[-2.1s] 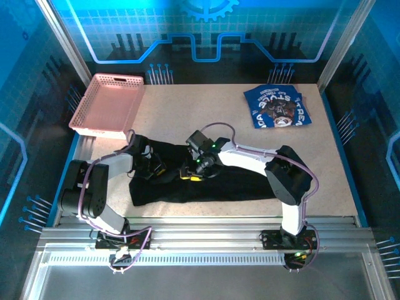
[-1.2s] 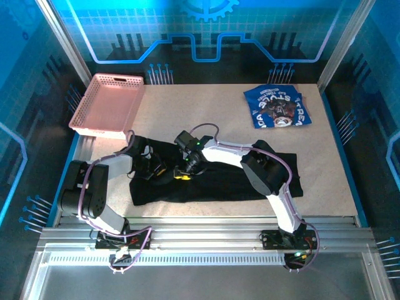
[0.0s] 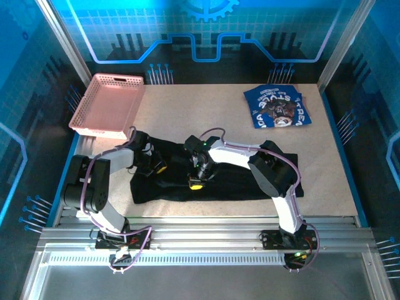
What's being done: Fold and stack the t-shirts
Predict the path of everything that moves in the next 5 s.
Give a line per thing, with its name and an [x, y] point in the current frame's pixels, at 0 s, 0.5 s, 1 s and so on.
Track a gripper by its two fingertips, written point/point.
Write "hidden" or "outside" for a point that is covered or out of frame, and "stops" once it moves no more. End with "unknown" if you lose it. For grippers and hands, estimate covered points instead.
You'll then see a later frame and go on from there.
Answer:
black t-shirt: [211, 171] [211, 171] [211, 171] [212, 168] [215, 155] [211, 152] [207, 149] stops
robot's left gripper: [164, 168]/[164, 168] [159, 156]/[167, 149] [163, 163]/[171, 156] [168, 168]/[172, 165] [180, 128]/[184, 126] [187, 110]/[190, 107] [192, 104]/[198, 95] [186, 96]/[196, 86] [186, 190]/[196, 185] [194, 189]/[202, 184] [191, 182]/[203, 174]
robot's right gripper: [194, 188]/[194, 188] [197, 170]/[210, 171] [251, 162]/[269, 169] [266, 175]/[270, 176] [249, 182]/[253, 183] [212, 192]/[217, 193] [193, 191]/[206, 193] [226, 188]/[245, 189] [242, 200]/[258, 203] [240, 202]/[254, 205] [239, 204]/[253, 207]

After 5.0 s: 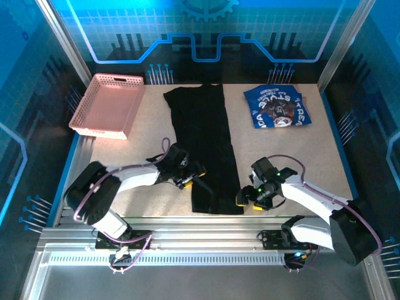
black t-shirt: [206, 147] [206, 147] [206, 147] [205, 147] [204, 145] [201, 135] [200, 130] [200, 127] stops
robot's left gripper: [192, 182]/[203, 174] [186, 202]/[196, 197] [188, 210]/[195, 206] [188, 210]/[192, 208] [196, 204]/[196, 204] [186, 186]/[186, 186] [176, 141]/[176, 141] [180, 134]/[180, 134] [170, 121]/[180, 111] [169, 169]/[176, 159] [177, 169]/[183, 161]
robot's right gripper: [239, 203]/[253, 207] [237, 204]/[250, 208] [238, 206]/[248, 209] [235, 208]/[239, 209] [238, 206]/[238, 206] [233, 178]/[233, 179] [222, 134]/[223, 134] [220, 130]/[221, 131] [228, 113]/[240, 120] [227, 156]/[237, 161] [224, 159]/[232, 163]

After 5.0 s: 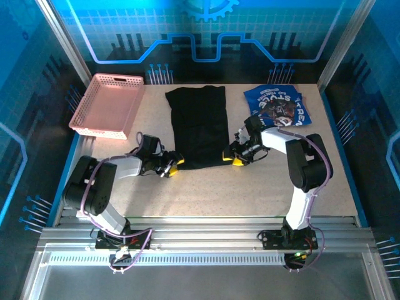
black t-shirt: [200, 127] [199, 127] [201, 143] [203, 159] [203, 152] [204, 148] [204, 146] [204, 145] [204, 145] [204, 145] [214, 133]
robot's left gripper: [177, 169]/[183, 161] [184, 163]/[185, 163] [178, 185]/[179, 185] [176, 196]/[177, 195] [175, 160]/[175, 160] [178, 137]/[178, 137] [173, 117]/[181, 105] [157, 125]/[169, 114] [159, 158]/[174, 149] [151, 165]/[167, 156] [148, 164]/[165, 155]
robot's right gripper: [224, 159]/[232, 163] [228, 160]/[228, 160] [230, 182]/[230, 182] [234, 198]/[234, 199] [231, 156]/[231, 156] [229, 136]/[230, 136] [226, 113]/[240, 120] [235, 142]/[253, 146] [219, 145]/[236, 147] [217, 145]/[230, 144] [229, 124]/[230, 124]

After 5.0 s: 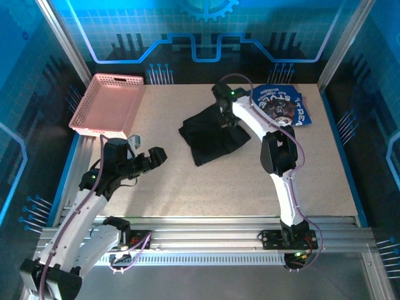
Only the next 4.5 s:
black t-shirt: [214, 133] [233, 112] [256, 103] [268, 100] [271, 101] stops
robot's left gripper: [149, 164]/[165, 155] [152, 159]/[169, 151] [149, 160]/[167, 152] [143, 166]/[161, 157] [145, 160]/[162, 150] [141, 148]/[160, 139] [129, 137]/[150, 134] [131, 144]/[151, 142] [125, 142]/[146, 140] [127, 142]/[147, 140]
robot's right gripper: [229, 123]/[230, 123] [247, 98]/[248, 97] [274, 87]/[275, 87] [285, 94]/[291, 93] [291, 105]/[309, 110] [272, 145]/[292, 152] [272, 152]/[294, 154] [262, 144]/[284, 143] stops

